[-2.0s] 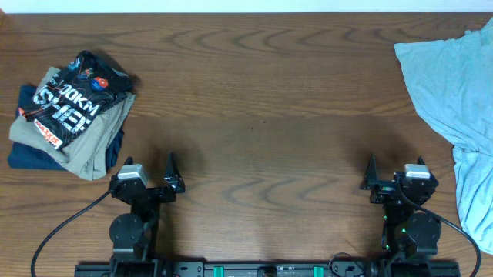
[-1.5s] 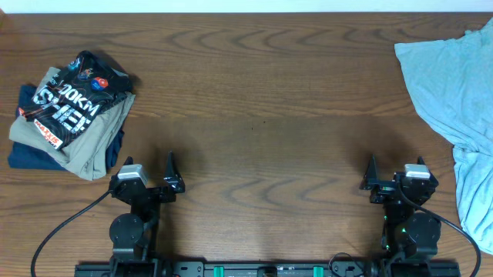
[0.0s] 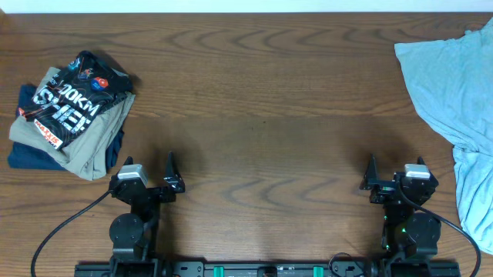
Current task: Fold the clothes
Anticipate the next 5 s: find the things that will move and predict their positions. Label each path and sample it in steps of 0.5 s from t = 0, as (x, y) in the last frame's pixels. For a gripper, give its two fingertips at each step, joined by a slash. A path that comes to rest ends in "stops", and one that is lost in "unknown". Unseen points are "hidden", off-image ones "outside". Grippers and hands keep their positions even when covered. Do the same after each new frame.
light blue t-shirt: (463, 112) (463, 112) (463, 112) (463, 112) (463, 112) (463, 112) (463, 112) (456, 113) (432, 113) (391, 101) (378, 101)
red t-shirt: hidden hidden hidden hidden hidden hidden hidden hidden (460, 180) (418, 161) (404, 156)
robot's left gripper: (133, 158)/(171, 153) (133, 158)/(171, 153) (136, 168)/(174, 161) (142, 161)/(180, 153) (144, 157)/(182, 149) stops
robot's right gripper: (373, 155)/(417, 158) (373, 154)/(417, 157) (374, 151)/(420, 154) (371, 137)/(415, 137) (392, 135)/(431, 146) (435, 148)/(459, 163) (452, 156)/(473, 171) (429, 150)/(429, 150) (343, 122)/(343, 122) (286, 80)/(286, 80) (272, 76)/(273, 75)

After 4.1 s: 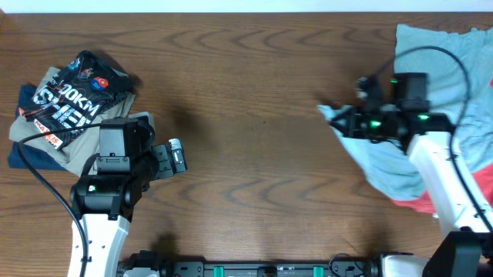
light blue t-shirt: (425, 112) (382, 99) (377, 101) (373, 102) (371, 102) (371, 102) (371, 102) (371, 97) (368, 93) (354, 95) (293, 104)
red t-shirt: (456, 171) (408, 158) (403, 156) (402, 155) (402, 155) (402, 155) (402, 155) (402, 154) (401, 153) (409, 147) (423, 143)
robot's left gripper: (144, 157)/(182, 149) (144, 158)/(182, 149) (144, 158)/(182, 149) (144, 157)/(182, 148) (166, 138)/(201, 130) (229, 147)/(261, 145) (283, 156)/(294, 157) (268, 111)/(269, 111) (254, 95)/(255, 94) (225, 114)/(226, 114) (157, 103)/(158, 103)
robot's right gripper: (325, 119)/(325, 119) (283, 68)/(283, 68) (259, 81)/(261, 79) (262, 103)/(280, 98) (329, 150)/(352, 155) (331, 158)/(358, 163) (330, 160)/(360, 165) (331, 159)/(334, 159) (300, 156)/(302, 155) (340, 165)/(340, 165) (431, 192)/(433, 193)

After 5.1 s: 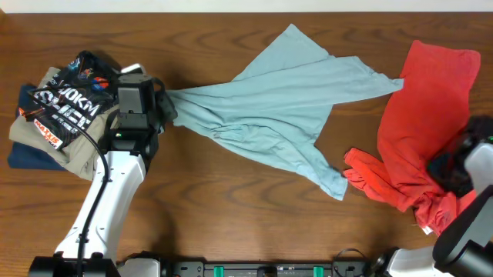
light blue t-shirt: (280, 106) (277, 106) (273, 106) (273, 106) (267, 112) (236, 134) stops
red t-shirt: (424, 144) (424, 144) (424, 144) (424, 144) (424, 144) (425, 144) (430, 146) (434, 147) (438, 151) (440, 156) (444, 163)
robot's left gripper: (155, 98)/(156, 97) (164, 135)/(196, 121) (224, 160)/(254, 150) (277, 170)/(303, 160) (256, 178)/(257, 178) (159, 181)/(160, 181) stops
robot's right gripper: (441, 184)/(442, 186) (396, 140)/(401, 143) (374, 141)/(382, 144) (375, 142)/(385, 145) (384, 144)/(396, 148) (382, 145)/(388, 147) (372, 155)/(377, 157) (452, 187)/(459, 193) (430, 127)/(436, 132) (402, 118)/(402, 118) (460, 149)/(463, 151)

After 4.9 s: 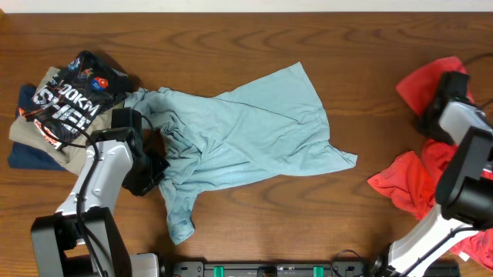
red t-shirt: (442, 160) (453, 175) (458, 182) stops
robot's right gripper: (444, 137)/(446, 138) (484, 167)/(489, 173) (402, 109)/(412, 116) (334, 150)/(351, 151) (336, 165)/(336, 165) (335, 120)/(335, 120) (358, 128)/(364, 131) (339, 147)/(353, 149) (339, 144)/(339, 144) (334, 151)/(334, 151) (368, 140)/(377, 143)

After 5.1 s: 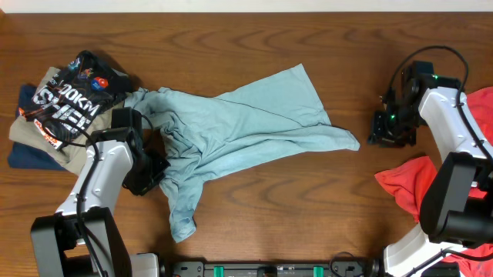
light blue t-shirt: (230, 132) (230, 132) (230, 132) (230, 132) (230, 132) (237, 136) (242, 139) stops
robot's left gripper: (159, 182)/(160, 182) (159, 181)/(159, 181) (159, 181)/(159, 181) (159, 181)/(159, 180) (159, 180)/(159, 180) (159, 181)/(160, 181) (149, 205)/(171, 186) (162, 206)/(186, 189) (171, 211)/(189, 202) (168, 195)/(187, 188) (171, 189)/(190, 185)
robot's right gripper: (368, 143)/(378, 146) (350, 154)/(366, 156) (346, 145)/(361, 147) (338, 136)/(352, 138) (343, 143)/(343, 143) (372, 151)/(372, 151) (372, 155)/(372, 155) stops

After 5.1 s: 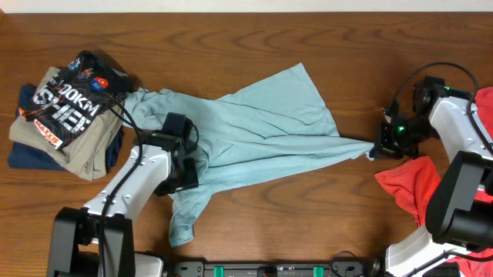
light blue t-shirt: (242, 139) (242, 139) (242, 139) (242, 139) (242, 139) (242, 139) (242, 139) (242, 140) (263, 122) (267, 114) (278, 132)
robot's left gripper: (170, 190)/(189, 186) (170, 193)/(188, 189) (173, 191)/(186, 188) (175, 191)/(184, 188) (174, 192)/(183, 190) (175, 187)/(184, 185) (176, 190)/(183, 188) (178, 191)/(179, 191) (166, 135)/(167, 135) (110, 99)/(111, 99) (65, 96)/(67, 96)
robot's right gripper: (371, 155)/(371, 155) (372, 156)/(372, 156) (372, 156)/(372, 156) (372, 156)/(372, 156) (372, 156)/(372, 156) (372, 156)/(372, 156) (372, 156)/(372, 156) (372, 156)/(372, 156) (388, 121)/(388, 121) (448, 86)/(448, 86) outside

